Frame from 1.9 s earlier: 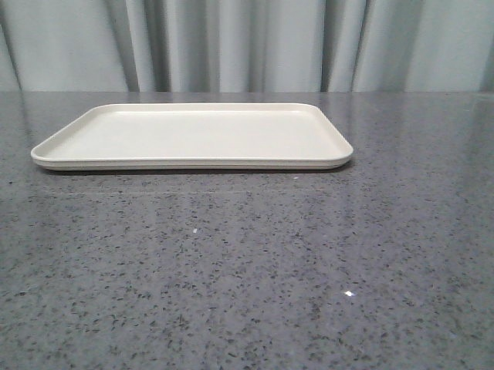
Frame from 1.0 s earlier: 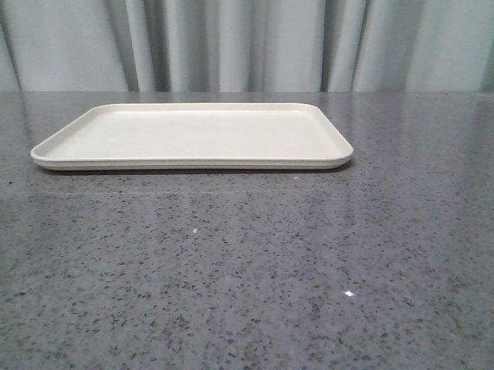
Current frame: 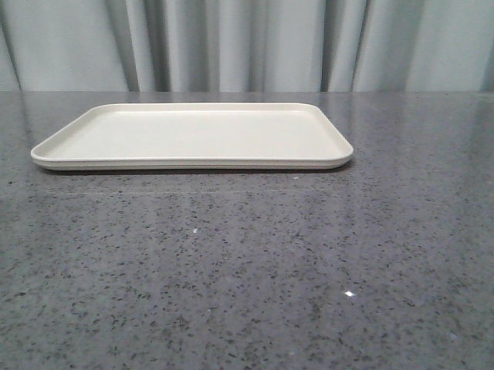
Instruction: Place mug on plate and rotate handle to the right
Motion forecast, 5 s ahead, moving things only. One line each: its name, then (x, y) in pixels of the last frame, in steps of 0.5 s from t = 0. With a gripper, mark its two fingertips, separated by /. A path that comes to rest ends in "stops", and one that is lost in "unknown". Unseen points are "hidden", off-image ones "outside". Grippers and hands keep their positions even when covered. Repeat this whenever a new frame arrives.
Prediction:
white smiley mug with black handle: hidden hidden hidden hidden hidden hidden hidden hidden (11, 20) (137, 56) (180, 86)
left gripper: outside outside outside outside outside outside outside outside outside (85, 28)/(94, 26) (133, 65)/(143, 63)

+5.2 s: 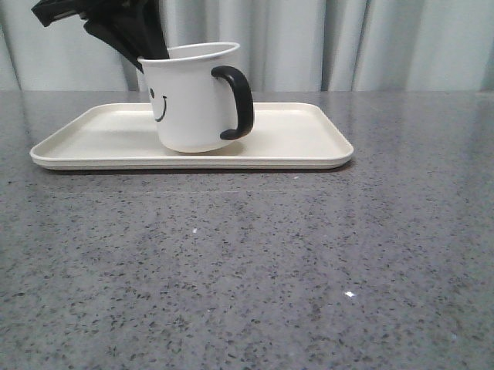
left gripper: (153, 80)/(163, 78) (154, 79)/(164, 77) (157, 88)/(167, 86) (153, 89)/(170, 85) (131, 77)/(177, 66) (109, 12)/(157, 2) outside outside outside outside outside

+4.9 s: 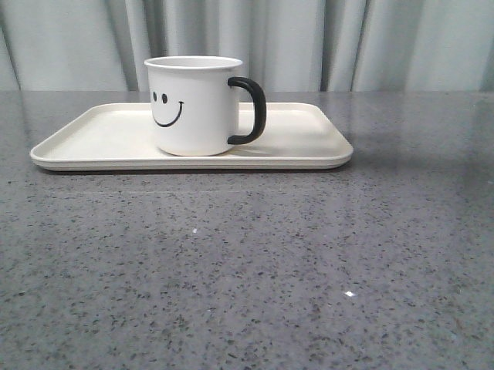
white smiley mug with black handle: (201, 106) (201, 106) (201, 106) (201, 106) (197, 106) (201, 90) (212, 65) (187, 76) (199, 79) (198, 77) (204, 94)
right gripper: outside (202, 22)/(252, 21) (203, 67)/(249, 67) (209, 71)/(241, 72) (215, 71)/(231, 71) (217, 50)/(226, 50) (217, 18)/(225, 19) (195, 32)/(204, 34) (206, 35)/(215, 38) (205, 33)/(214, 35) (209, 51)/(217, 54)

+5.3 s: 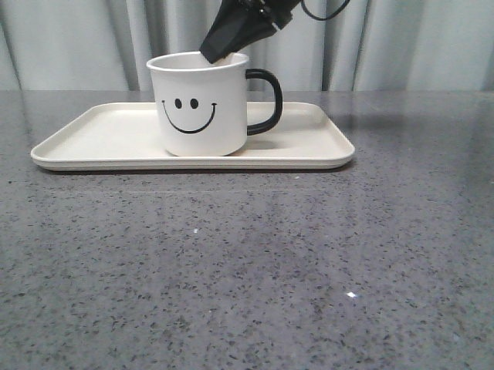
right gripper: (211, 62)/(219, 65) (213, 39)/(230, 45) (215, 16)/(241, 25) outside outside outside outside outside outside outside outside

